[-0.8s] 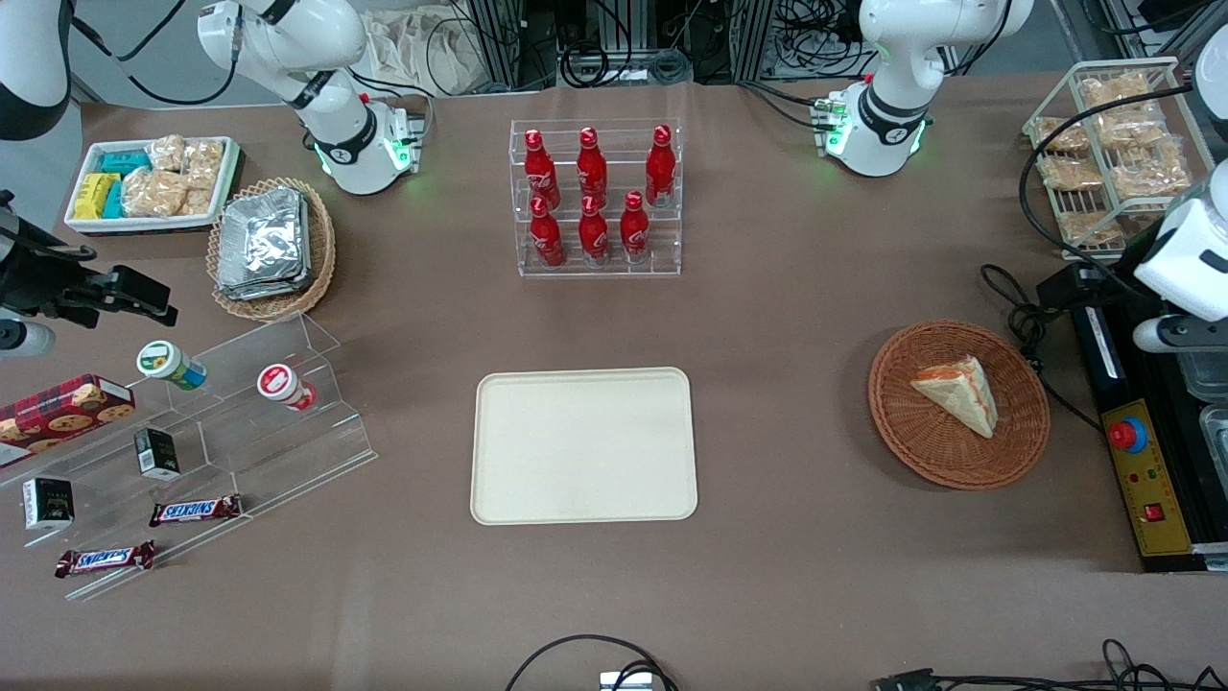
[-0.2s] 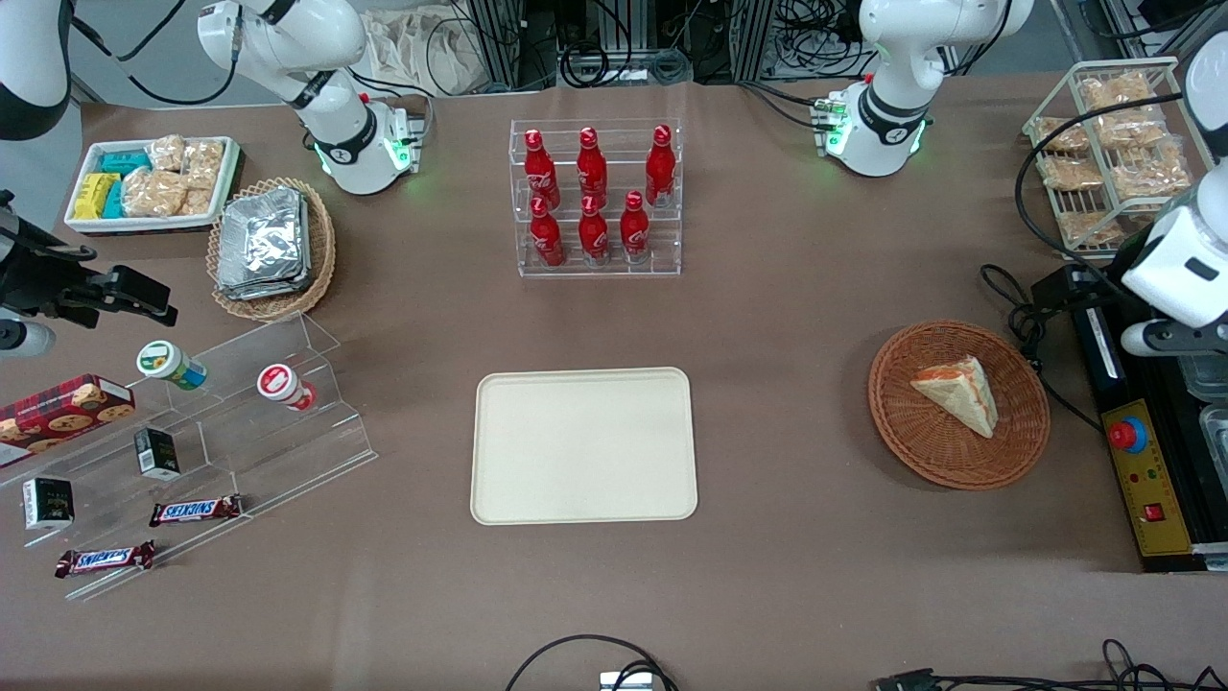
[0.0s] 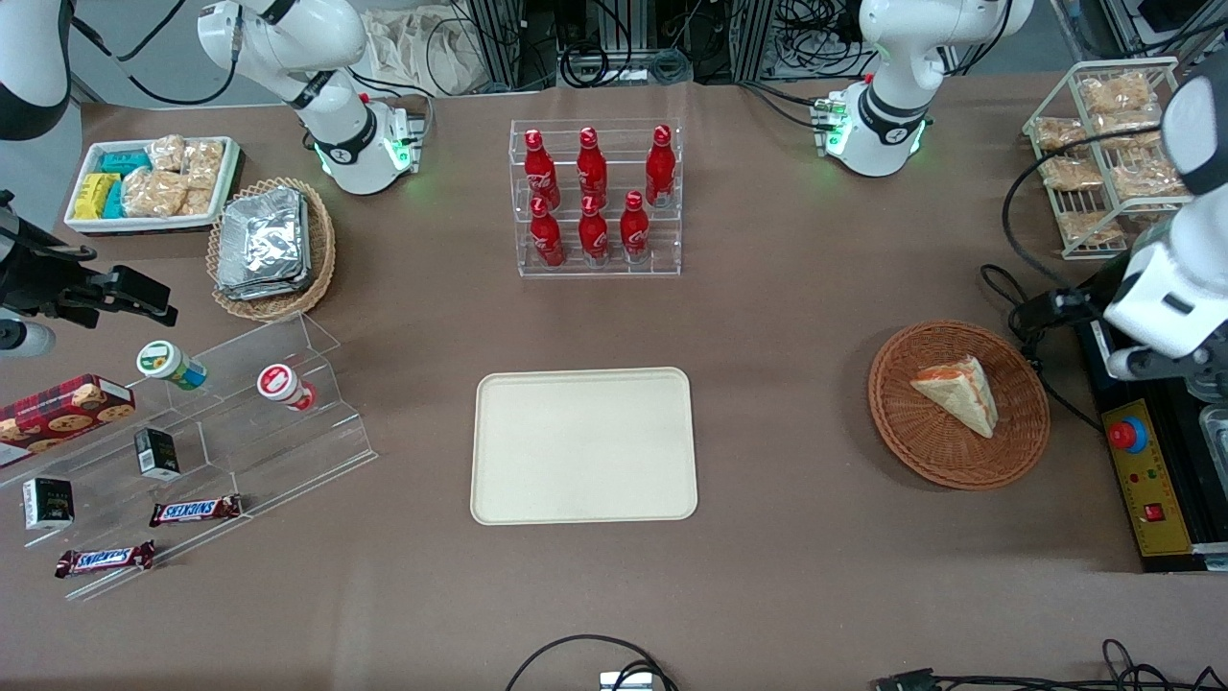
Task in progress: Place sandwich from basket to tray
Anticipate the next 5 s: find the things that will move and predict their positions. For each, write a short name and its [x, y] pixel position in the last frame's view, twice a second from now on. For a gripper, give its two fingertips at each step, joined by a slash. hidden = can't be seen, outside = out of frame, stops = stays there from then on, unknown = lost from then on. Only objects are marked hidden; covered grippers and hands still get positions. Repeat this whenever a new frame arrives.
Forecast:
triangular sandwich: [961, 393] [961, 393] [961, 393] [961, 393] [961, 393] [961, 393] [961, 393] [948, 397] [931, 402] [901, 408] [866, 416]
gripper: [1026, 330]/[1102, 322] [990, 371]/[1050, 349] [987, 381]/[1033, 351] [974, 387]/[1008, 350] [960, 396]/[987, 357] [948, 403]/[972, 366] [948, 403]/[967, 373] [949, 396]/[956, 386] [921, 388]/[930, 383] [915, 384]/[925, 382] [873, 388]/[885, 388]

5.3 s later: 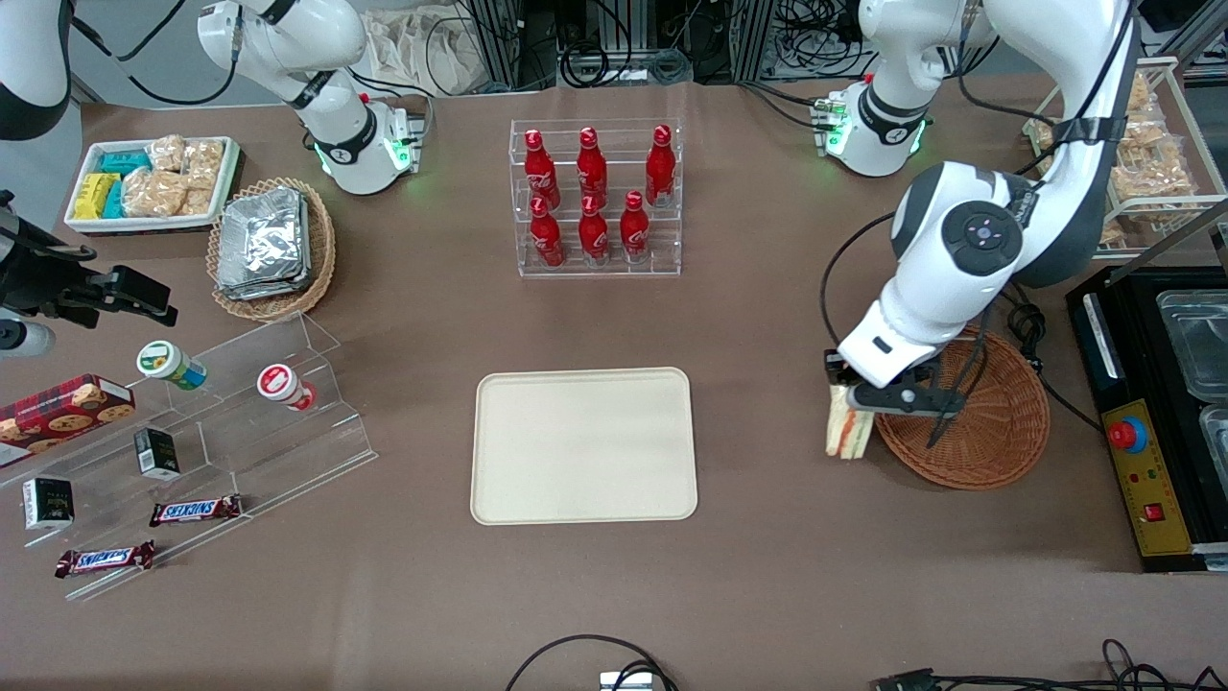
triangular sandwich: [848, 420] [766, 445] [698, 447] [669, 442] [662, 438] stops
gripper: [847, 391]/[858, 392] [763, 416]/[775, 416] [693, 425]/[704, 424] [665, 424]/[676, 423] [652, 420]/[662, 421] [646, 420]/[665, 421] [627, 429]/[677, 425] [674, 465]/[732, 452] [806, 473]/[871, 448] [937, 447]/[1012, 428] [1007, 395]/[1088, 384]

